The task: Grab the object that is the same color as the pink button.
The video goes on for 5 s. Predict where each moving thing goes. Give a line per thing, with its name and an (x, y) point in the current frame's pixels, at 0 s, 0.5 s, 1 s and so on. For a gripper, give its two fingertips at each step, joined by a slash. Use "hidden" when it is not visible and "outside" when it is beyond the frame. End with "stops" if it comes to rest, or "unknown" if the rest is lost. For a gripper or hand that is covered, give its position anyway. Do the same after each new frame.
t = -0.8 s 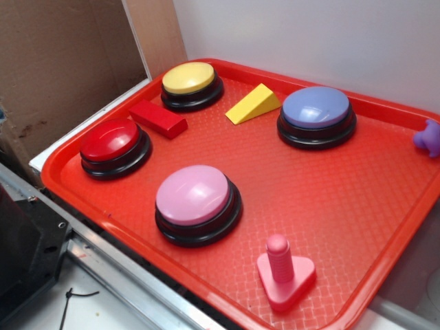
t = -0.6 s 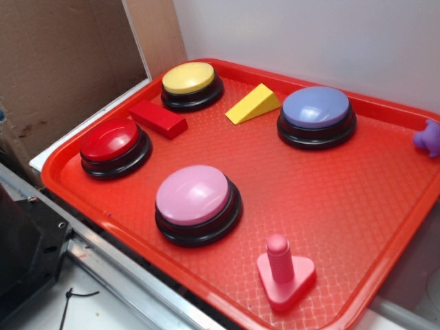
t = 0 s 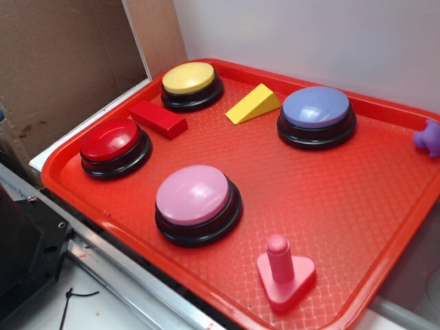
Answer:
pink toy bolt with triangular head: (285, 274) (285, 274) (285, 274) (285, 274) (285, 274) (285, 274) (286, 271) (292, 264) (298, 254) (294, 233) (252, 135)
black robot gripper: outside outside (79, 169)/(117, 80) (97, 174)/(131, 84) (206, 237)/(219, 165) (230, 285)/(247, 210) (251, 304)/(270, 239) (268, 284)/(286, 243) (278, 279)/(295, 243) (280, 254)/(294, 222) (265, 164)/(259, 124)

